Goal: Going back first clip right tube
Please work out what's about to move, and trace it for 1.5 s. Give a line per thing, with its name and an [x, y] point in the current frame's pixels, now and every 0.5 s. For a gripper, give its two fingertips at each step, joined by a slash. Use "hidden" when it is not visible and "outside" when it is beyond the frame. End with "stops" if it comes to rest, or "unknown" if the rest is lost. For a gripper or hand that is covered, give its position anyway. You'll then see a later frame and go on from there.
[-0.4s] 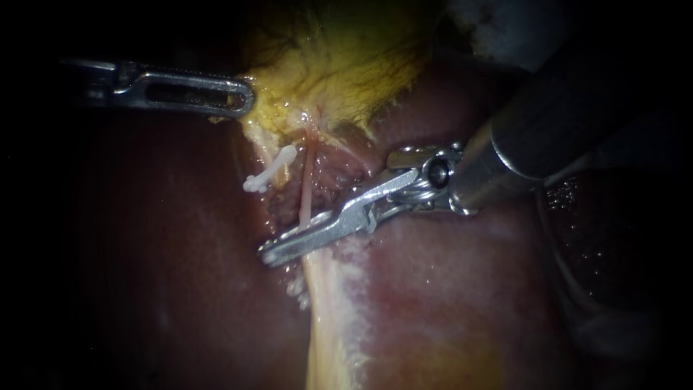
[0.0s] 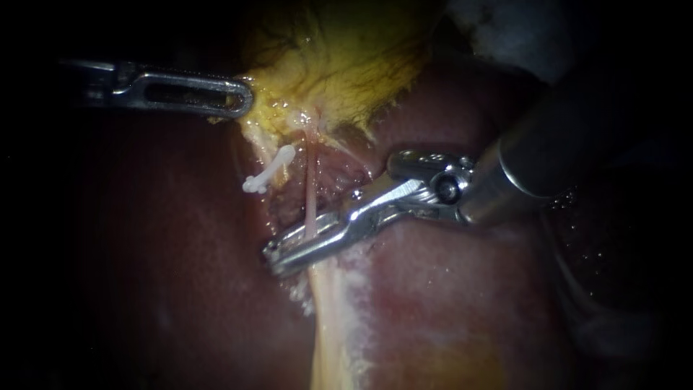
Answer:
white surgical clip: [304, 242] [342, 265] [327, 274] [318, 278]
thin pale tissue tube: [316, 256] [350, 256] [335, 258] [326, 259]
right gripper: [267, 248]/[275, 271] [321, 225]/[312, 289] [367, 206]/[365, 278] [395, 194]/[396, 271]

